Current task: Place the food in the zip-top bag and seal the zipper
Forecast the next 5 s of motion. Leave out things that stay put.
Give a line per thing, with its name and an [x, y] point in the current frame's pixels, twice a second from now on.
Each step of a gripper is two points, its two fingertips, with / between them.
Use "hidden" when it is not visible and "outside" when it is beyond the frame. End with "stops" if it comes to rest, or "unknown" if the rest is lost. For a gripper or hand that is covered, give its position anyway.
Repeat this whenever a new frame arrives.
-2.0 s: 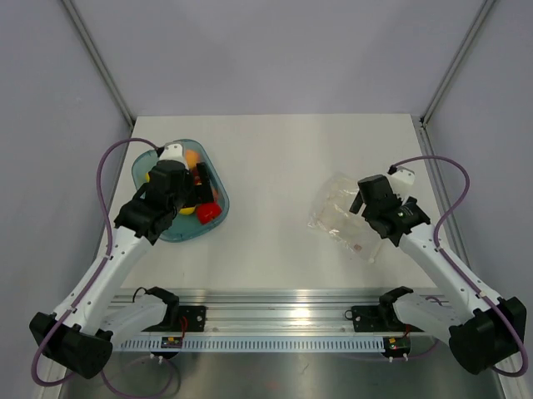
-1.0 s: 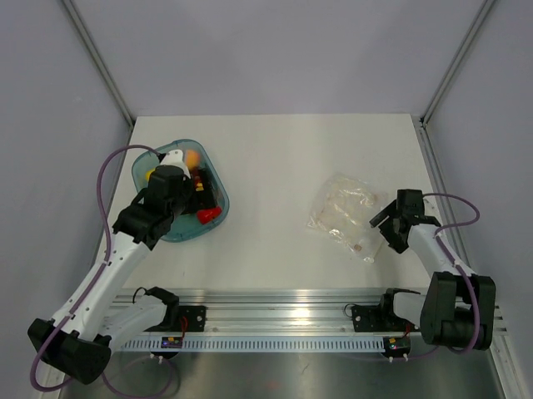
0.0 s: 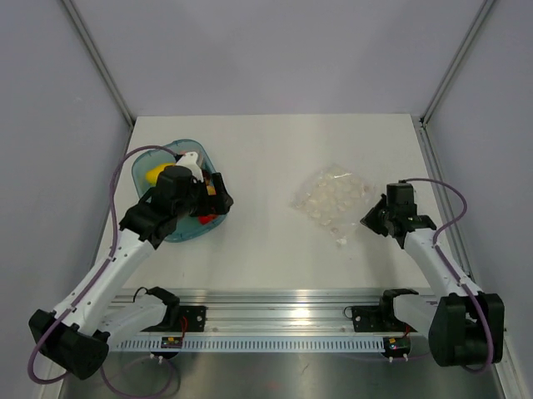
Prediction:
clear zip-top bag: [335, 200] [308, 195] [297, 193] [296, 192] [295, 192] [294, 192] [292, 191] [296, 197] [303, 196] [313, 177] [302, 206]
robot's left gripper: [205, 202]/[232, 200] [254, 204]/[277, 209] [278, 203]/[300, 208] [284, 207]/[301, 211] [289, 206]/[289, 206] [285, 202]/[285, 202] [275, 202]/[278, 203] [280, 198]/[297, 200] [298, 191]/[298, 191] [285, 181]/[285, 181] [274, 203]/[274, 203]
robot's right gripper: [362, 220]/[362, 220] [327, 196]/[327, 196] [308, 195]/[308, 195] [302, 194]/[302, 194] [303, 191]/[312, 196] [311, 186]/[331, 197] [308, 199]/[308, 199] [308, 192]/[308, 192] [328, 196]/[328, 196] [329, 161]/[329, 161] [308, 196]/[315, 195]

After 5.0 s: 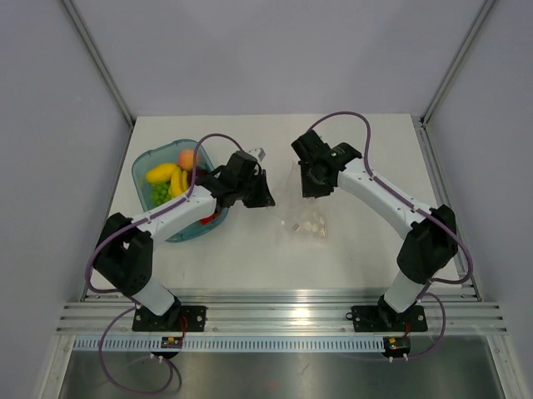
clear zip-top bag: [302, 206] [302, 209] [300, 212] [286, 191] [284, 196] [285, 197] [288, 198] [290, 199] [292, 199] [290, 198] [286, 197]
yellow banana bunch: [187, 192] [187, 192] [187, 192] [187, 192] [187, 192] [187, 192] [187, 192] [183, 191] [177, 189] [181, 181] [188, 171]
robot's left gripper: [274, 203]/[274, 203] [275, 201]/[275, 201] [274, 201]/[274, 201] [260, 188]/[260, 188] [233, 180]/[253, 176] [195, 189]/[221, 189] [191, 193]/[213, 194] [189, 190]/[205, 191] [181, 181]/[198, 178] [174, 182]/[184, 170] [177, 171]/[184, 159]
robot's right gripper: [308, 196]/[315, 195] [306, 191]/[311, 192] [304, 196]/[305, 196] [296, 177]/[296, 177] [291, 182]/[291, 182] [291, 183]/[291, 183] [292, 187]/[292, 187] stops

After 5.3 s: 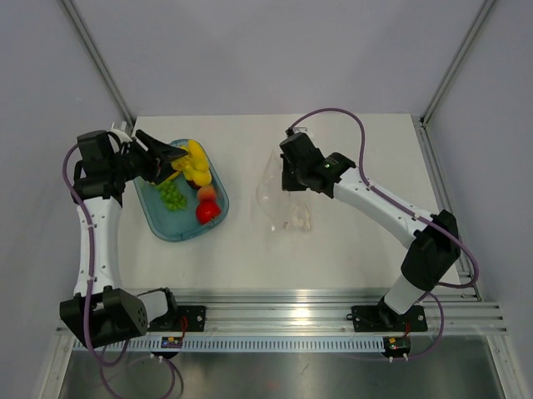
clear zip-top bag: [283, 195] [268, 186] [266, 177] [266, 175] [266, 176] [263, 176] [255, 177] [254, 186] [258, 190] [260, 192] [266, 184]
yellow banana bunch: [192, 164] [210, 157] [225, 165] [239, 172] [243, 183] [248, 187] [249, 185] [256, 192] [264, 198] [266, 200] [273, 193]
robot's left gripper: [180, 164]/[185, 151] [189, 157]/[192, 146] [202, 166]/[205, 161] [218, 175]/[219, 168] [222, 183]/[224, 174] [229, 184]/[231, 174] [234, 177]/[237, 168] [241, 178]/[251, 167] [220, 182]/[236, 177] [224, 204]/[225, 203] [243, 174]/[243, 174]
robot's right gripper: [285, 184]/[285, 184] [264, 174]/[264, 174] [265, 164]/[265, 164] [263, 163]/[263, 163] [262, 166]/[262, 166] [255, 169]/[255, 169] [251, 168]/[251, 168] [254, 168]/[254, 168] [260, 171]/[260, 171] [263, 173]/[263, 173] [289, 152]/[289, 152]

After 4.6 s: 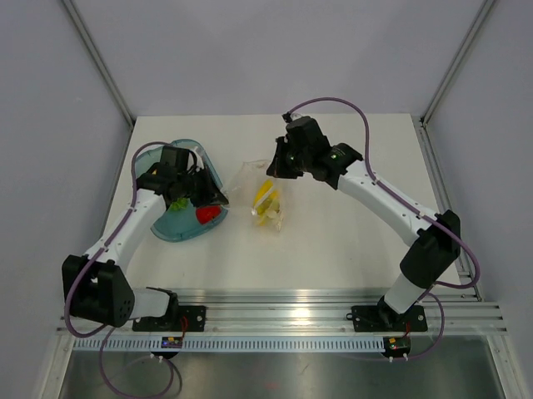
clear zip-top bag: [260, 192] [269, 181] [267, 193] [282, 194] [270, 195] [271, 198] [272, 199] [271, 198] stops
yellow banana bunch: [266, 200] [276, 190] [266, 203] [290, 203] [279, 202] [282, 204] [282, 205] [281, 207] [277, 208] stops
bright red apple: [208, 212] [208, 212] [208, 212] [208, 212] [208, 212] [208, 212] [208, 212] [210, 205] [221, 184] [245, 182] [253, 198]
robot's left gripper: [228, 201]/[228, 201] [246, 179]/[246, 179] [246, 185]/[246, 185] [235, 194]/[249, 192] [199, 177]/[223, 171] [193, 217]/[217, 206] [197, 215]/[217, 205] [194, 215]/[211, 207] [195, 179]/[212, 172] [233, 182]/[249, 178] [239, 190]/[263, 184]
robot's right gripper: [269, 172]/[269, 172] [290, 163]/[290, 163] [284, 173]/[284, 173] [284, 169]/[284, 169] [283, 171]/[283, 171] [282, 174]/[282, 174] [280, 176]/[280, 176] [278, 178]/[278, 178] [271, 178]/[271, 178] [265, 179]/[265, 179] [266, 177]/[266, 177]

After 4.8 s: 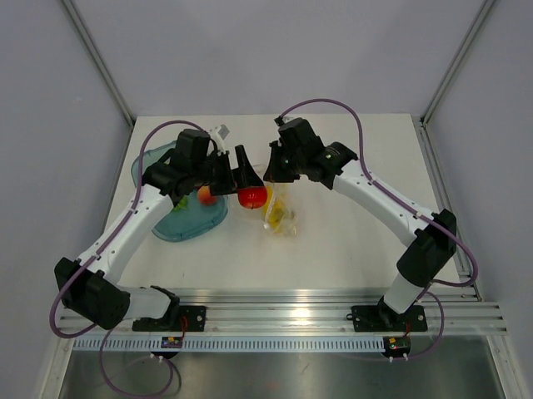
bright red apple: [252, 195] [253, 205] [254, 213] [255, 213] [255, 213] [256, 212] [257, 210] [258, 208] stops
small orange-pink peach: [207, 195] [207, 195] [207, 195] [207, 195] [205, 196] [202, 194] [219, 180] [248, 179] [263, 203] [267, 219] [266, 221]
robot's left gripper: [239, 190]/[262, 183] [218, 176]/[237, 170] [174, 204]/[192, 194] [181, 204]/[199, 191] [190, 203]/[211, 189] [198, 202]/[211, 193] [200, 166]/[215, 159] [243, 188]/[257, 184] [250, 196]/[271, 189] [235, 192]/[256, 186] [165, 198]/[186, 184]

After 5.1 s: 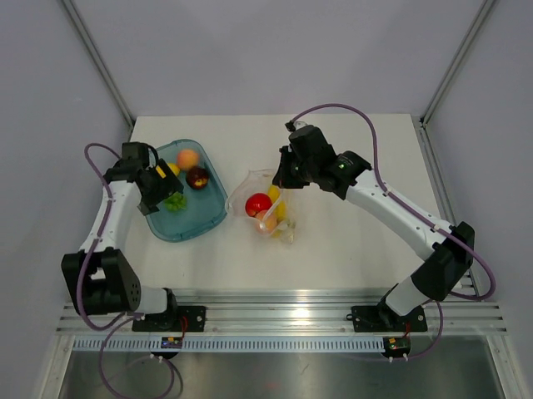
green grape bunch: [172, 195] [172, 195] [173, 196] [213, 181] [248, 189] [258, 196] [262, 198] [264, 200] [269, 206] [281, 210] [288, 213]
robot's left gripper: [159, 208]/[181, 192] [160, 209]/[179, 194] [168, 200]/[171, 197] [201, 167]/[204, 166] [250, 192]/[252, 191] [259, 202]/[261, 201] [264, 205]/[267, 204] [263, 206]/[265, 205] [258, 206]/[275, 204] [247, 198]/[251, 198] [229, 213]/[239, 212]

